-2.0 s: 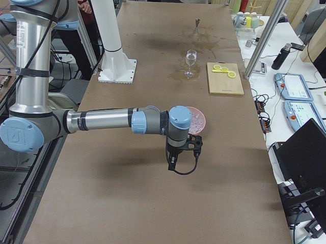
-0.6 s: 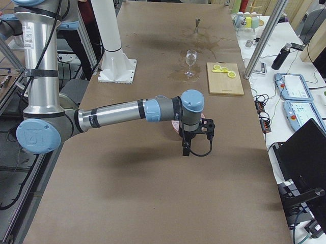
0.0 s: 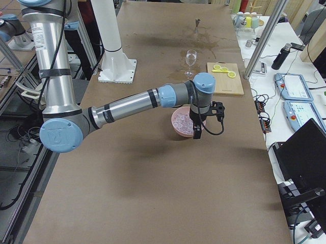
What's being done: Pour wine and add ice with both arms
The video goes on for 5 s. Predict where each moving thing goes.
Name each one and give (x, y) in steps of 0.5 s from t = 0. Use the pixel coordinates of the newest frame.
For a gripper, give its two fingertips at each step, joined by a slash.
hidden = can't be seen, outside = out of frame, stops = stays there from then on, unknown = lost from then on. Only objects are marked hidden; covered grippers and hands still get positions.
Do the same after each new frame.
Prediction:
robot's left gripper: outside (189, 3)/(188, 7) (192, 10)/(191, 14) (195, 14)/(194, 18) (196, 18)/(195, 22) (196, 19)/(195, 24) (198, 21)/(197, 26) stops
robot's right gripper: (195, 123)/(196, 138) (200, 107)/(202, 120) (197, 104)/(198, 116) (190, 110)/(190, 122) (187, 114)/(188, 125) (187, 115)/(188, 126) (189, 116)/(189, 126) (190, 118)/(189, 128) (189, 120)/(188, 129) (187, 120)/(185, 127) (186, 122)/(185, 127)

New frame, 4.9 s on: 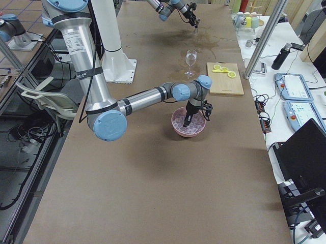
clear ice cube: (187, 127) (187, 127) (187, 127) (187, 127) (188, 127) (188, 126) (189, 123) (191, 118) (190, 115) stops
robot's right gripper: (186, 122)/(185, 127) (185, 122)/(184, 127) (186, 122)/(185, 128) (186, 123)/(185, 127) (187, 123)/(186, 126) (188, 123)/(188, 126) (190, 121)/(190, 124) (192, 115)/(191, 118) (191, 109)/(190, 113) stops

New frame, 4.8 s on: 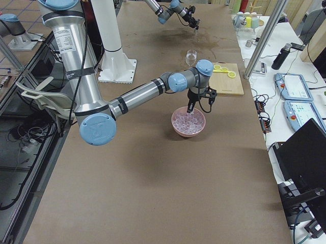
steel jigger: (197, 25) (197, 26) (197, 26) (197, 26) (198, 26) (199, 25) (204, 26) (205, 27) (206, 27) (207, 29) (206, 33)
robot's left gripper: (200, 26)/(199, 28) (200, 26)/(200, 28) (200, 26)/(200, 28) (200, 26)/(200, 27) (200, 26)/(200, 27) (202, 25)/(201, 26) (207, 27)/(206, 28) (211, 27)/(210, 28) (211, 27)/(210, 28) (210, 28)/(209, 29) (209, 35)/(208, 36)

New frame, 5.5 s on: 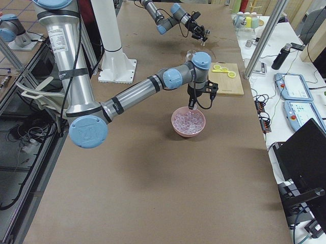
steel jigger: (205, 37) (205, 38) (203, 39) (200, 41) (198, 42) stops
clear ice cube: (191, 109) (191, 109) (190, 113) (190, 117) (189, 121) stops
robot's left gripper: (208, 38)/(207, 40) (208, 38)/(206, 40) (206, 40)/(204, 41) (202, 43)/(200, 45) stops
robot's right gripper: (192, 105)/(191, 109) (192, 105)/(191, 108) (192, 104)/(191, 108) (192, 103)/(191, 107) (191, 103)/(191, 107) (187, 106)/(187, 110) (185, 113)/(184, 118) (190, 118)/(189, 122) stops

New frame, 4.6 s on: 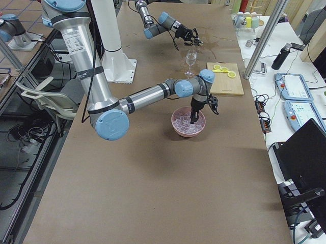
robot's right gripper: (192, 119)/(192, 124) (189, 117)/(189, 123) (185, 120)/(185, 125) (184, 121)/(183, 126) (184, 123)/(184, 127) (185, 124)/(185, 127) (186, 124)/(185, 127) (186, 124)/(186, 127) (186, 124)/(186, 128) (186, 126)/(186, 129) (188, 124)/(188, 127)

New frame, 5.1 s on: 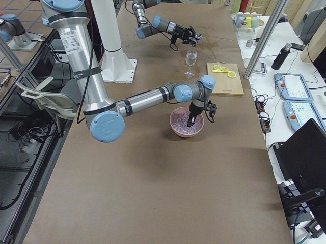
clear ice cube: (188, 127) (192, 120) (193, 106) (194, 90) (196, 73) (198, 53) (195, 48) (195, 49) (195, 50) (195, 51) (191, 59)
robot's left gripper: (201, 38)/(200, 40) (201, 34)/(199, 37) (205, 33)/(203, 35) (208, 29)/(206, 32) (209, 23)/(208, 25) (206, 19)/(205, 20) (203, 19)/(202, 21) (202, 20)/(201, 22) (201, 21)/(200, 23) stops
robot's right gripper: (189, 123)/(188, 127) (192, 116)/(192, 120) (194, 107)/(193, 110) (194, 90)/(193, 94) (196, 68)/(196, 71) (198, 50)/(198, 52) (195, 45)/(195, 48) (193, 48)/(193, 50) (195, 48)/(195, 51) (195, 48)/(196, 51) (196, 45)/(197, 51)

